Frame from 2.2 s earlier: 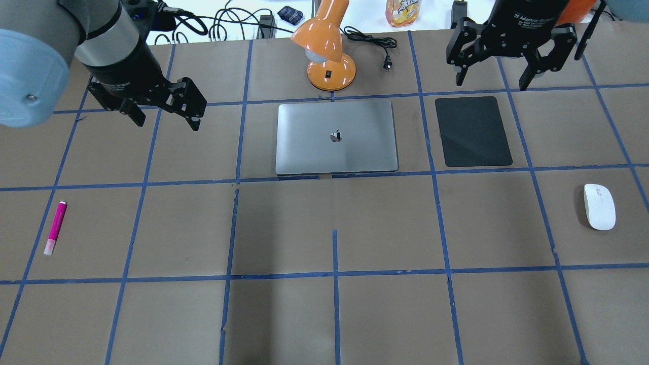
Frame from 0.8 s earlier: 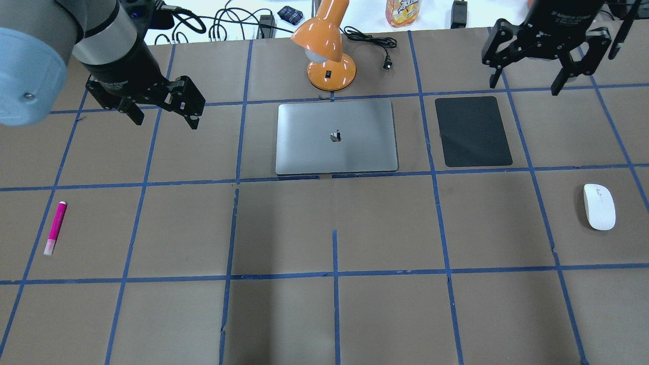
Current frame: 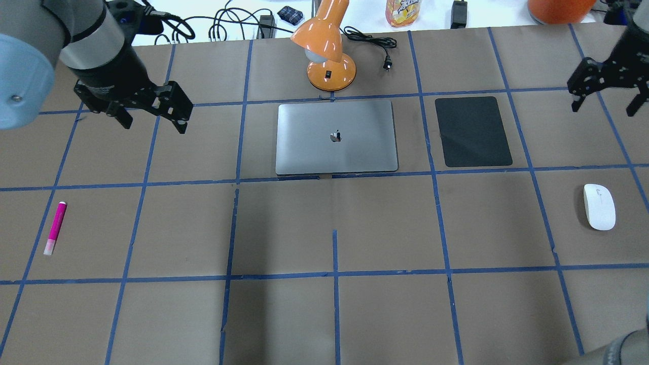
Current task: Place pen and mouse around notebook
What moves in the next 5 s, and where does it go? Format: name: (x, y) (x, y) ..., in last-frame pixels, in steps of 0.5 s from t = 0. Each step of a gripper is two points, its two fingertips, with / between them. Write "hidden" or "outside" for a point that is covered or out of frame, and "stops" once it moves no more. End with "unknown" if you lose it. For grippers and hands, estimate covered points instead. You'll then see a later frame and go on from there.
pink pen: (56, 228) (56, 228) (56, 228) (56, 228) (56, 228) (56, 228) (55, 228) (55, 227) (61, 225) (105, 224) (177, 224)
white computer mouse: (599, 207) (599, 207) (599, 207) (599, 207) (604, 204) (593, 176) (539, 132) (492, 120) (480, 127) stops
robot's left gripper: (83, 133)/(132, 133) (25, 180)/(65, 180) (20, 208)/(56, 209) (24, 216)/(58, 217) (34, 223)/(70, 219) (34, 222)/(69, 219) (42, 224)/(65, 223) (51, 224)/(60, 224) (52, 221)/(59, 221) (92, 219)/(100, 217) (177, 222)/(184, 218)
robot's right gripper: (600, 141)/(648, 145) (592, 187)/(635, 193) (583, 201)/(623, 206) (583, 204)/(623, 210) (589, 205)/(615, 209) (581, 178)/(608, 179) (526, 122)/(551, 120) (475, 119)/(498, 119) (467, 129)/(489, 130) (462, 126)/(492, 127) (469, 114)/(507, 115)

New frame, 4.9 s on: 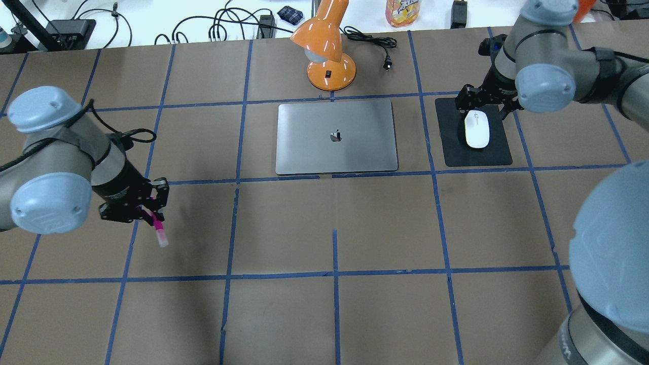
pink pen: (157, 224) (235, 222) (282, 213) (326, 203) (337, 203) (327, 209) (328, 210) (332, 215) stops
robot's left gripper: (152, 220)/(159, 217) (241, 220)/(247, 215) (284, 208)/(287, 201) (323, 205)/(325, 199) (335, 206)/(336, 200) (324, 212)/(325, 206) (327, 212)/(329, 206) (330, 216)/(332, 206) (318, 205)/(327, 182) (237, 175)/(268, 151) (154, 162)/(202, 149)
robot's right gripper: (464, 118)/(499, 118) (486, 104)/(533, 106) (481, 92)/(541, 98) (465, 90)/(525, 95) (464, 79)/(523, 83) stops

